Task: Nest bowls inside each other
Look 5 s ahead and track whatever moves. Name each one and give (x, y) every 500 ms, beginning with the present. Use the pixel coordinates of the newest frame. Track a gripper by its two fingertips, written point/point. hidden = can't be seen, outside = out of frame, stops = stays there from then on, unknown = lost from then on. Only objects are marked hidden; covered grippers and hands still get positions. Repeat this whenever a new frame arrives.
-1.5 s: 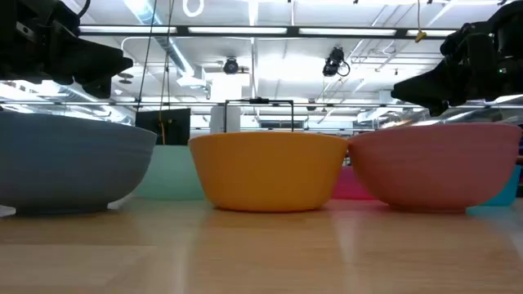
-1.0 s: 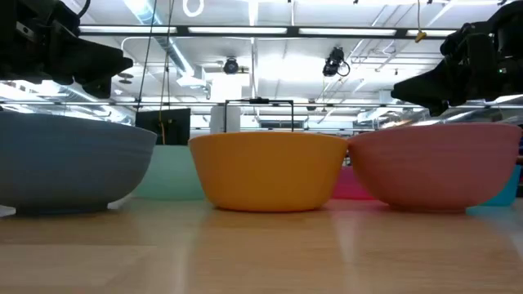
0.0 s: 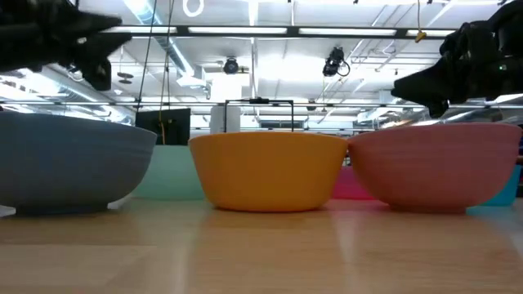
orange bowl: (268, 171) (268, 171) (268, 171) (268, 171) (268, 171) (268, 171) (268, 171) (268, 171) (268, 171) (278, 143) (246, 101)
large dusty pink bowl: (434, 167) (434, 167) (434, 167) (434, 167) (434, 167) (434, 167) (434, 167) (434, 167) (434, 167) (460, 167) (477, 167)
robot's left gripper: (128, 32)/(119, 19) (142, 45)/(138, 36) outside (178, 30)/(179, 21) (176, 52)/(178, 46) (159, 79)/(158, 76) (164, 83)/(164, 82) (168, 81)/(169, 80) (171, 80)/(173, 80) (173, 78)/(175, 79) (189, 54)/(194, 55)
robot's right gripper: (393, 85)/(391, 92) (373, 30)/(372, 39) (300, 28)/(302, 36) outside/(258, 7) (264, 20)/(265, 29) (275, 72)/(282, 90) (274, 125)/(286, 143) (296, 142)/(307, 155) (295, 170)/(305, 179) (299, 173)/(299, 173) (256, 109)/(256, 109)

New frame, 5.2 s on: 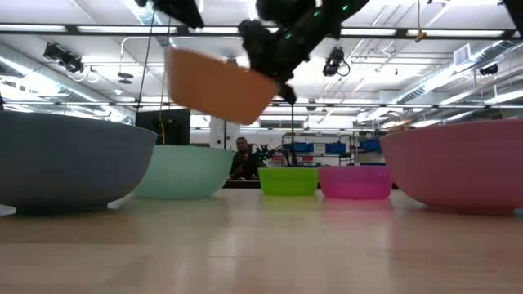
orange bowl: (221, 86) (199, 142) (188, 158) stops
gray bowl: (57, 162) (57, 162) (57, 162) (57, 162) (57, 162) (58, 162) (65, 161) (115, 118) (154, 104) (168, 127) (182, 150)
mint green bowl: (175, 171) (186, 171) stops
robot's left gripper: (197, 26)/(203, 26) outside (131, 31)/(130, 25) (83, 112)/(86, 107) (66, 117)/(73, 112) (58, 147)/(64, 146) (61, 179)/(63, 180) (106, 92)/(106, 92) (169, 111)/(171, 110) (166, 116)/(174, 113) (160, 115)/(168, 110)
robot's right gripper: (236, 106)/(236, 106) (207, 138)/(210, 140) (237, 93)/(243, 99) (323, 30)/(325, 36) (336, 23)/(339, 30) (342, 32)/(344, 39) (342, 35)/(344, 41) (340, 36)/(342, 41) (339, 37)/(341, 41) (339, 37)/(340, 41) (368, 52)/(369, 52)

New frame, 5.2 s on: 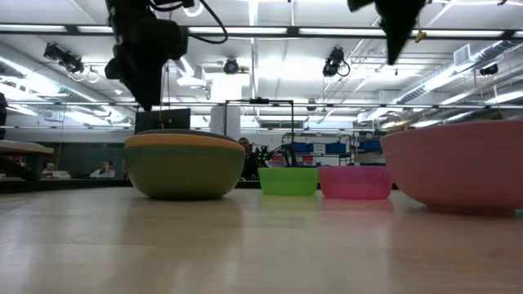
large dusty pink bowl: (477, 167) (477, 167) (477, 167) (447, 140) (335, 69) (237, 61) (199, 116) (190, 141) (191, 142) (190, 136) (190, 136)
robot's left gripper: (150, 109)/(157, 105) (149, 90)/(156, 84) (153, 91)/(160, 85) (154, 90)/(162, 85) (172, 83)/(180, 76) (209, 12)/outside (201, 5)/outside (194, 19)/(199, 4) (192, 21)/(198, 6) (188, 26)/(193, 11) (175, 56)/(181, 45)
robot's right gripper: (391, 63)/(391, 67) (430, 132)/(424, 136) (431, 175)/(423, 177) (424, 174)/(424, 174) (294, 66)/(294, 66) (237, 68)/(237, 68) (198, 117)/(199, 119) (207, 88)/(216, 97) (209, 125)/(217, 128) (229, 81)/(235, 85) (324, 80)/(325, 91)

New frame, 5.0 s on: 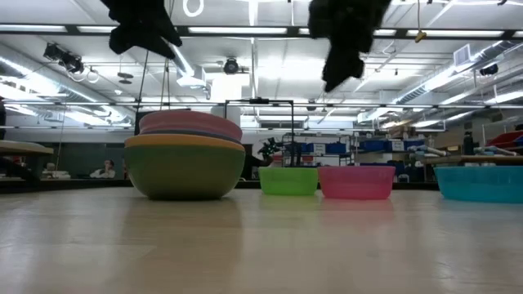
small magenta bowl: (356, 182) (356, 182) (350, 182) (343, 174) (320, 140) hidden hidden hidden hidden hidden hidden
small teal bowl: (487, 185) (487, 185) (487, 185) (487, 185) (487, 185) (487, 185) (487, 185) (487, 185) (487, 185) (486, 185) (461, 177)
small lime green bowl: (288, 181) (288, 181) (286, 181) (283, 181) (277, 181) stops
robot's left gripper: (175, 56)/(181, 45) (185, 53)/(191, 41) (186, 52)/(192, 40) (186, 52)/(193, 40) (187, 51)/(194, 38) (211, 6)/outside (210, 11)/outside (204, 23)/(210, 9) (202, 28)/(208, 14) stops
robot's right gripper: (324, 80)/(325, 91) (353, 130)/(352, 140) (339, 184)/(341, 187) (337, 181)/(338, 182) (292, 106)/(292, 106) (215, 58)/(215, 58) (201, 82)/(204, 90) (280, 93)/(283, 99) (419, 102)/(418, 107) (455, 166)/(456, 171) (447, 194)/(447, 196)

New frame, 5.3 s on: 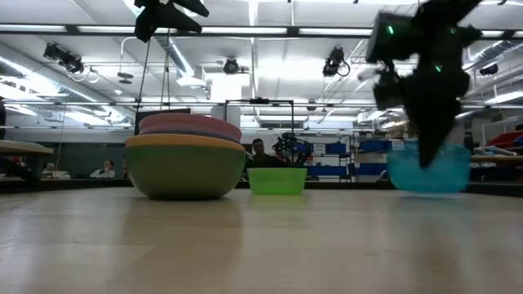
small teal bowl: (428, 167) (279, 100) (218, 105) hidden hidden hidden hidden hidden hidden hidden hidden
small lime green bowl: (277, 181) (277, 181) (277, 181) (277, 181) (277, 181) (277, 181) (277, 181) (267, 165) (249, 135) (227, 109) (192, 113)
robot's left gripper: (201, 29)/(208, 15) (207, 17)/(213, 2) (208, 16)/(214, 1) (208, 16)/(214, 1) (207, 18)/(213, 2) stops
robot's right gripper: (423, 168)/(423, 168) (272, 93)/(272, 93) (207, 104)/(207, 104) (199, 97)/(199, 101) (226, 109)/(227, 111) (263, 135)/(265, 138) (269, 169)/(272, 172) (270, 189)/(273, 190) (268, 175)/(268, 175) (217, 102)/(217, 102) (195, 81)/(197, 86)

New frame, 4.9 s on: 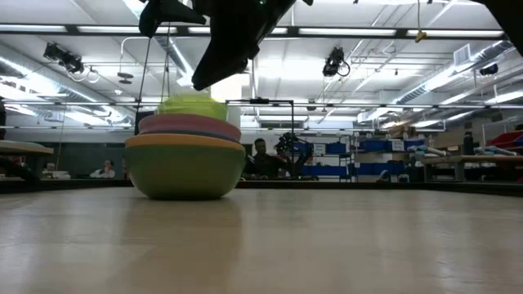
robot's left gripper: (206, 20)/(212, 5) (204, 23)/(211, 8) (211, 8)/outside outside outside outside outside (138, 11)/outside (134, 29)/(123, 15) (132, 69)/(119, 61) (132, 82)/(119, 76)
robot's right gripper: (195, 80)/(196, 85) (212, 91)/(215, 98) (234, 6)/(231, 20) outside outside outside outside outside (419, 5)/(406, 20) (417, 65)/(404, 75) (420, 81)/(406, 91)

